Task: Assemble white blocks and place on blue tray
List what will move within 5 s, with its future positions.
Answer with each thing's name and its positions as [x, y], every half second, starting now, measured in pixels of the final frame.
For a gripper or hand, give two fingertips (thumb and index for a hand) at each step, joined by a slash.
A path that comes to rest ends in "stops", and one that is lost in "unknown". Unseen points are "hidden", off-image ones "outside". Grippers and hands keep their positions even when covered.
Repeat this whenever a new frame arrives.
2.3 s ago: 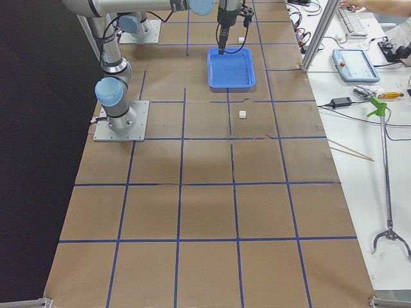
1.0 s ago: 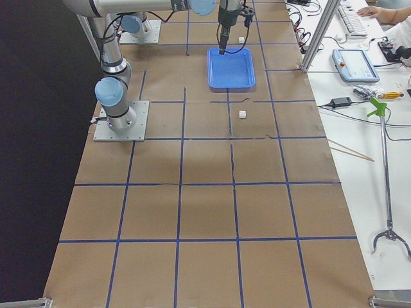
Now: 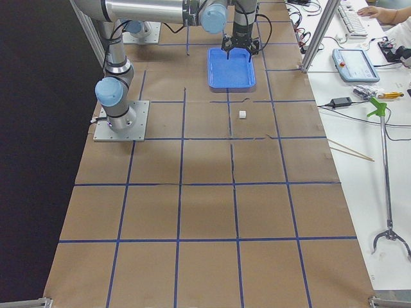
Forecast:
small white block: hidden hidden hidden [242, 39] [242, 37] [237, 49] [232, 57] [229, 62] hidden hidden hidden
robot's left gripper: [239, 27]/[240, 35] [240, 35]/[241, 42] [241, 38]/[241, 44] [242, 36]/[242, 39] [243, 37]/[241, 40] [238, 53]/[233, 55] [234, 61]/[228, 62] [232, 63]/[226, 64] [231, 65]/[225, 65] [233, 65]/[221, 65] [232, 50]/[217, 51]
robot's right gripper: [229, 58]/[248, 61] [236, 82]/[255, 82] [235, 99]/[253, 99] [235, 109]/[252, 109] [231, 112]/[248, 112] [230, 114]/[246, 114] [235, 114]/[244, 114] [239, 114]/[245, 114] [241, 106]/[248, 105] [232, 97]/[239, 97] [228, 87]/[234, 87]

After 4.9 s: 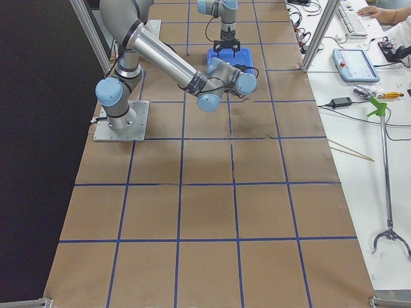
robot's left gripper: [233, 57]/[219, 57] [224, 25]/[209, 24] [218, 8]/[203, 9] outside outside outside outside stops
robot's right gripper: [228, 90]/[235, 89] [228, 79]/[234, 79] [228, 66]/[234, 66] [228, 65]/[233, 65] [226, 69]/[232, 69] stops

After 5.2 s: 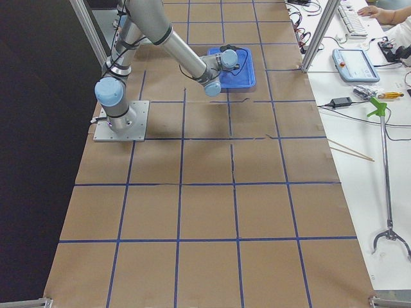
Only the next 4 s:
human hand: [362, 10]/[357, 12] [362, 10]/[357, 12] [362, 10]/[357, 12] [362, 10]/[357, 12] [362, 9]/[357, 11] [364, 7]/[359, 10] [366, 6]/[361, 8] [367, 5]/[362, 6] [367, 5]/[362, 4]
robot's right gripper: [223, 70]/[229, 70] [223, 70]/[229, 70] [221, 69]/[232, 69] [225, 65]/[240, 66] [227, 62]/[242, 67] [226, 61]/[239, 70] [223, 55]/[229, 68] [216, 48]/[218, 61] [215, 46]/[216, 58]

